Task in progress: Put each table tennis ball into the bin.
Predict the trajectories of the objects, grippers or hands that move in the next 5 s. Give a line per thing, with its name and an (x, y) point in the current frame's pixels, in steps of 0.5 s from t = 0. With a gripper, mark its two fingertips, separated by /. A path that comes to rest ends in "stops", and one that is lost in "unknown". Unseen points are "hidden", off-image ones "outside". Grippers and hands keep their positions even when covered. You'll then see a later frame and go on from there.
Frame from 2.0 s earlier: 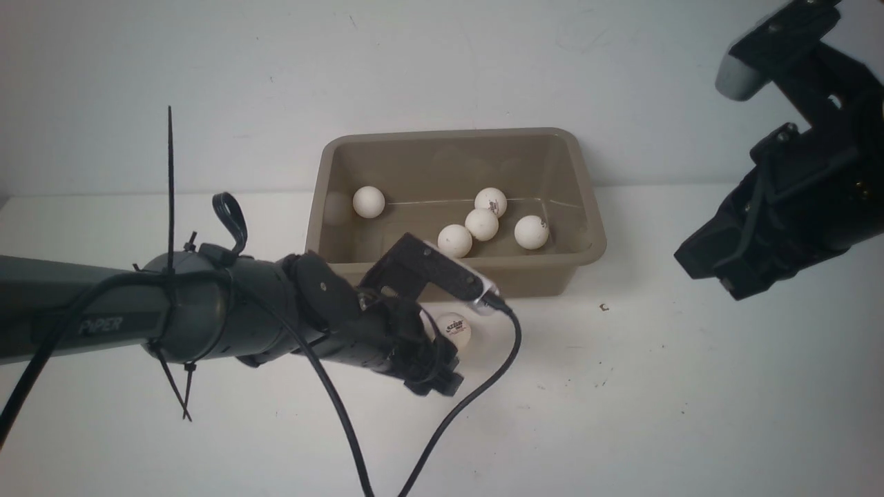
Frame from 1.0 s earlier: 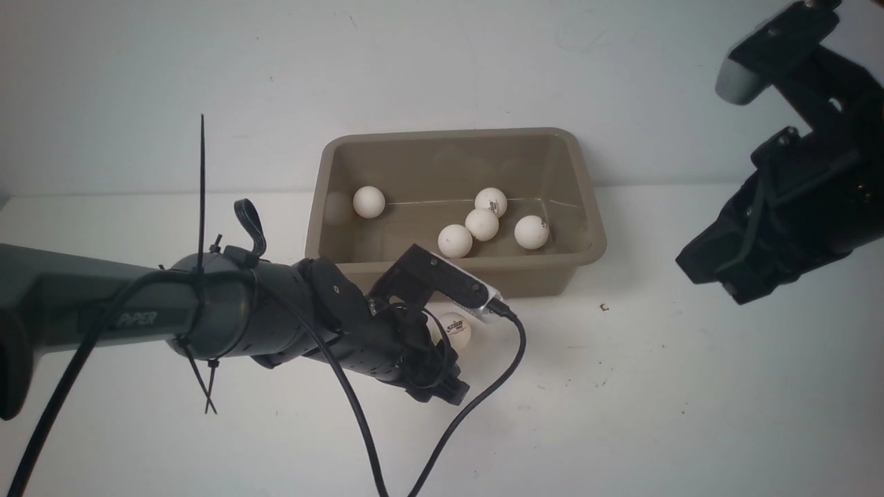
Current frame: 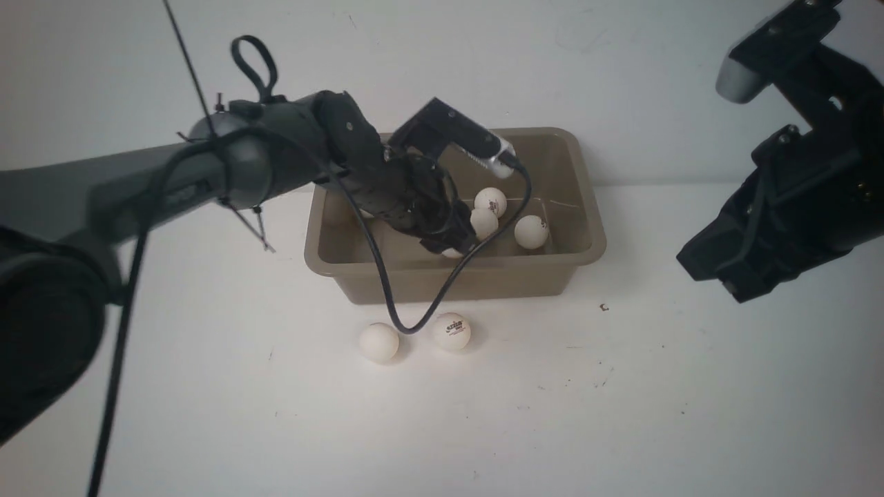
white table tennis ball: hidden (442, 265) hidden (401, 272) hidden (420, 271) (420, 270) (420, 269) hidden hidden (420, 268)
white table tennis ball: (454, 240) (454, 239) (461, 250) (462, 257) (458, 252) stops
robot's left gripper: (445, 229)/(466, 248) (412, 189)/(440, 226) (321, 163)/(356, 190) (321, 311)/(357, 328) (356, 330)/(389, 350) (353, 316)/(391, 339) (353, 319)/(391, 340) (368, 316)/(406, 339) (375, 335)/(412, 358) (379, 347)/(405, 361) (366, 187)/(395, 204)

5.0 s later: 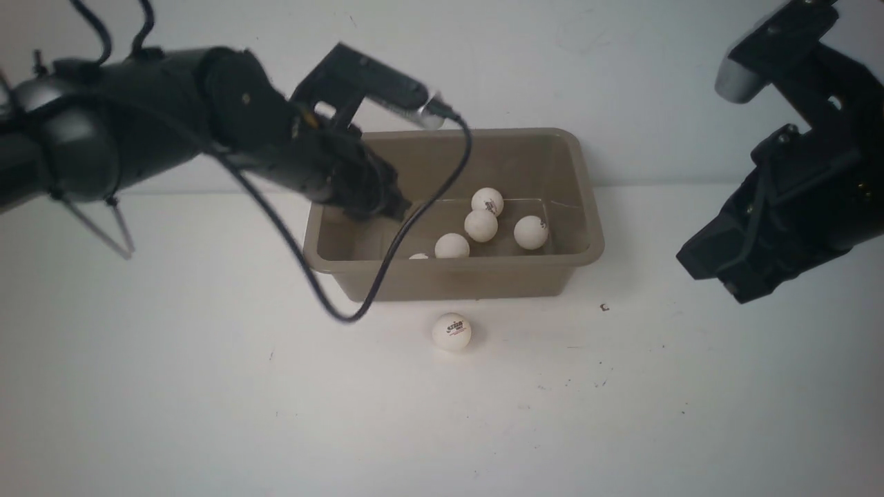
white table tennis ball: hidden hidden (402, 248) (416, 241) (430, 234) hidden hidden hidden hidden hidden hidden
robot's left gripper: (366, 187)/(395, 204) (385, 196)/(408, 217) (375, 186)/(408, 214) (344, 49)/(356, 59) (239, 164)/(246, 170) (176, 245)/(185, 251) (178, 258)/(186, 264) stops
robot's right gripper: (691, 260)/(691, 260) (691, 260)/(691, 260) (689, 257)/(689, 257) (636, 249)/(636, 249) (524, 310)/(524, 310) (466, 306)/(467, 306) (436, 333)/(454, 317) (429, 338)/(466, 308) (437, 335)/(471, 304) (434, 334)/(469, 303) (429, 331)/(464, 300)

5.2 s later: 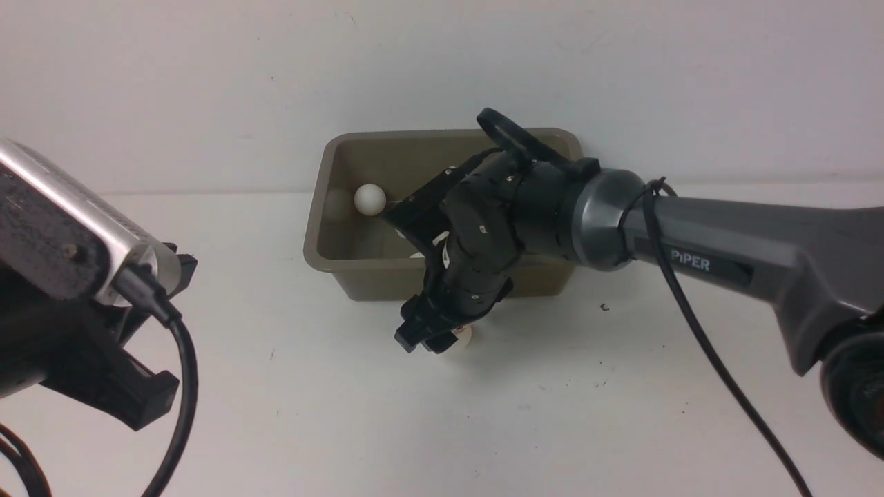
white table tennis ball with logo: (452, 331) hidden hidden hidden hidden hidden hidden hidden (414, 197) (413, 202) (422, 204)
robot's left gripper: (179, 263)/(187, 269) (179, 263)/(187, 269) (179, 263)/(187, 269) (179, 263)/(187, 269) (179, 263)/(187, 269) (179, 263)/(187, 269) (179, 272)/(187, 278) (180, 282)/(188, 288) (126, 232)/(135, 239) outside outside
robot's right gripper: (429, 335)/(464, 304) (434, 350)/(464, 324) (436, 350)/(461, 326) (353, 304)/(381, 272) (447, 179)/(475, 157) (457, 217)/(484, 196) (460, 222)/(487, 201) (470, 228)/(503, 202) (503, 99)/(517, 88) outside (880, 117)/(881, 117)

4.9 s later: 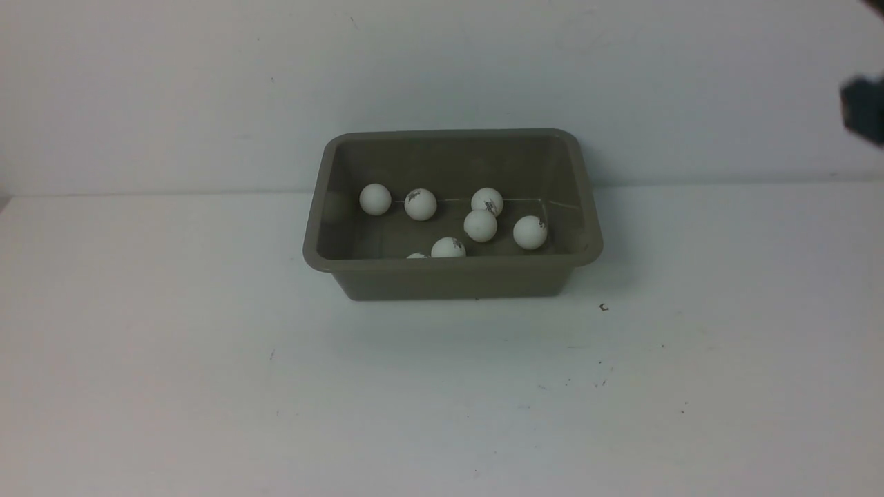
robot's left gripper: outside outside outside outside outside outside outside outside outside/(8, 474) outside outside
robot's right gripper: outside (880, 257)/(880, 257) stops

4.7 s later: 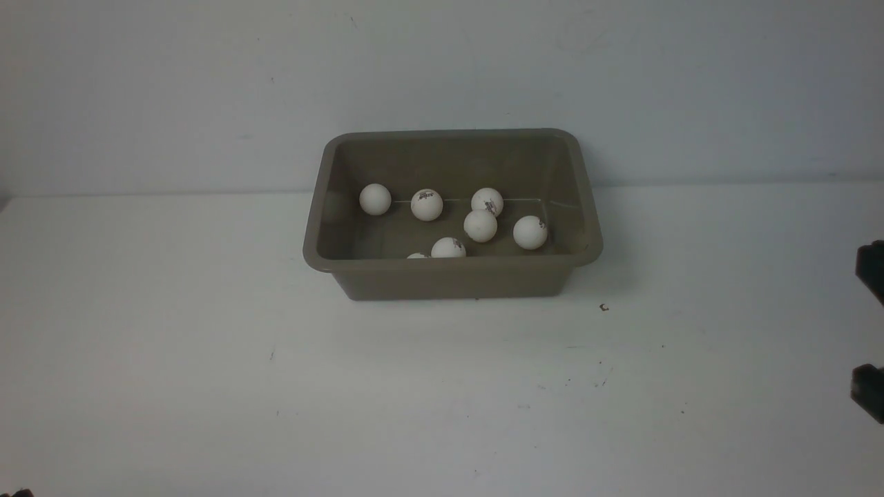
robot's right gripper: (874, 255)/(874, 255) (874, 255)/(874, 255) (874, 255)/(874, 255) (874, 255)/(874, 255) (874, 255)/(874, 255) (874, 255)/(874, 255) outside outside outside outside outside

